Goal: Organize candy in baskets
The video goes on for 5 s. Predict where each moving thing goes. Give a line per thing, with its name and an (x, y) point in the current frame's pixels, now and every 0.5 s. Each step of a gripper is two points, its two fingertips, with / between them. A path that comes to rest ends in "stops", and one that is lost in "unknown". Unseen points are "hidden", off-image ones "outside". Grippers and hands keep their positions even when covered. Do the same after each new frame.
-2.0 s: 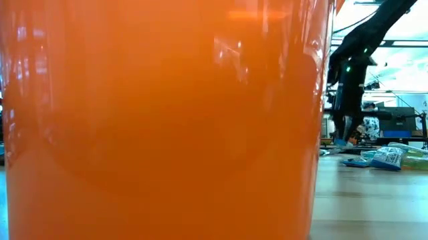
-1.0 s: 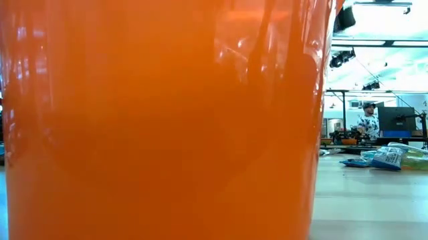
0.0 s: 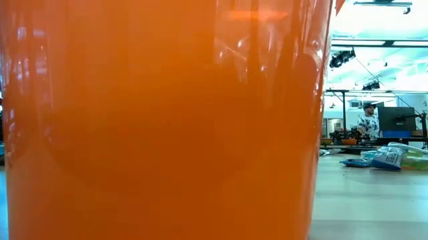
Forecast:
black robot gripper: outside outside outside outside outside (305, 53)/(318, 53) (302, 71)/(315, 71) (306, 82)/(317, 83) (322, 94)/(330, 95) (326, 97)/(333, 98) (326, 96)/(333, 96)

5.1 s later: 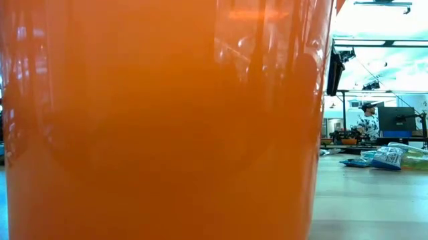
black robot gripper: (327, 95)/(334, 96) (330, 95)/(337, 95) (337, 94)/(343, 95) (340, 96)/(345, 97) (333, 100)/(337, 101) (334, 111)/(338, 110) (341, 126)/(345, 126) (329, 129)/(333, 129) (330, 134)/(334, 134) (331, 137)/(335, 137) (335, 135)/(339, 134)

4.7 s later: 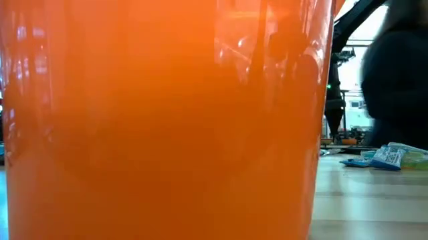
black robot gripper: (332, 137)/(336, 137) (336, 133)/(341, 132) (351, 145)/(355, 144) (345, 150)/(349, 149) (327, 145)/(332, 145) (313, 144)/(320, 144) (310, 149)/(317, 149) (308, 149)/(312, 149) (298, 126)/(302, 126) (286, 83)/(290, 83) (301, 54)/(305, 54)

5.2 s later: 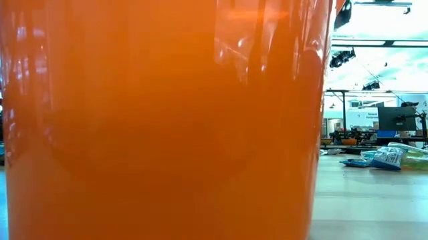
black robot gripper: (314, 50)/(318, 50) outside outside outside outside outside outside (303, 111)/(315, 111) (298, 130)/(310, 130) (293, 139)/(305, 139) (289, 144)/(301, 144)

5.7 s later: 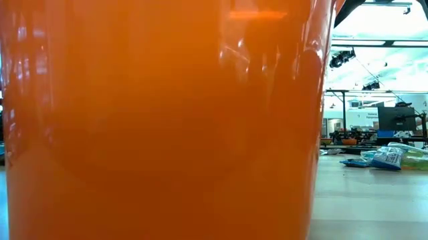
black robot gripper: (284, 152)/(296, 152) (284, 153)/(296, 153) (291, 154)/(299, 154) (293, 152)/(299, 152) (286, 120)/(290, 120) outside outside outside outside outside outside

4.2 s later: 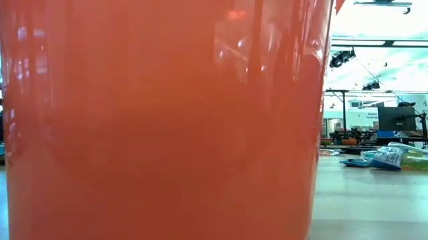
black robot gripper: outside outside outside outside outside (354, 37)/(358, 38) (343, 77)/(349, 77) (339, 96)/(344, 96) (335, 115)/(340, 115) (329, 132)/(334, 132) (322, 142)/(327, 142)

